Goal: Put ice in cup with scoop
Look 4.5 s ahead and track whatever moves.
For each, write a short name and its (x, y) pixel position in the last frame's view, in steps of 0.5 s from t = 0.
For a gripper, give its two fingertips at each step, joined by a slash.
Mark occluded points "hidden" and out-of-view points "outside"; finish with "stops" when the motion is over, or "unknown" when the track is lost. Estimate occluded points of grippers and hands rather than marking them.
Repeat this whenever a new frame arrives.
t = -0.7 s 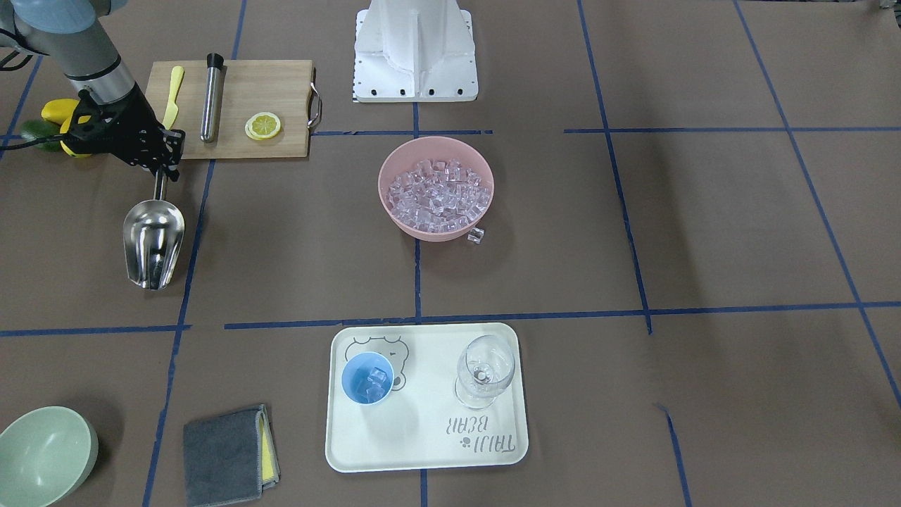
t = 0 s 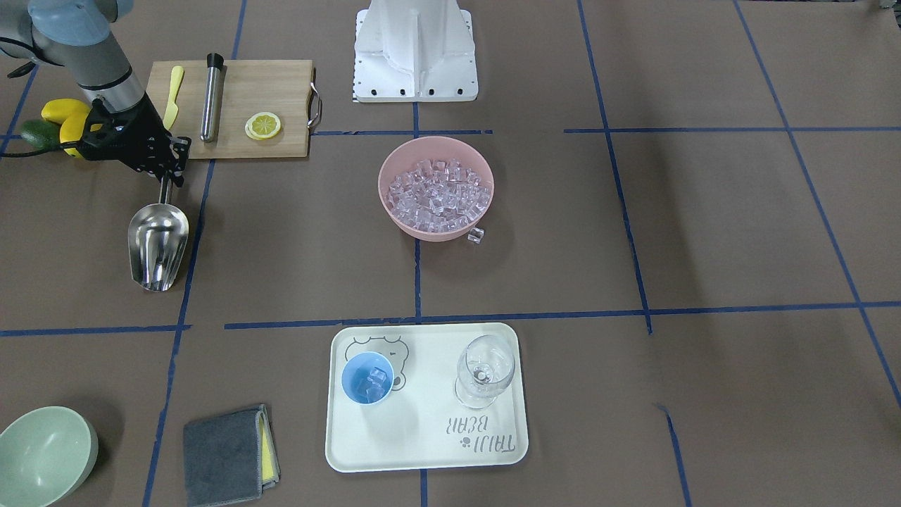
robot's right gripper: (180, 185)/(169, 186) (195, 182)/(163, 183) (174, 165)/(122, 169) (88, 171)/(28, 181) outside outside outside outside outside outside

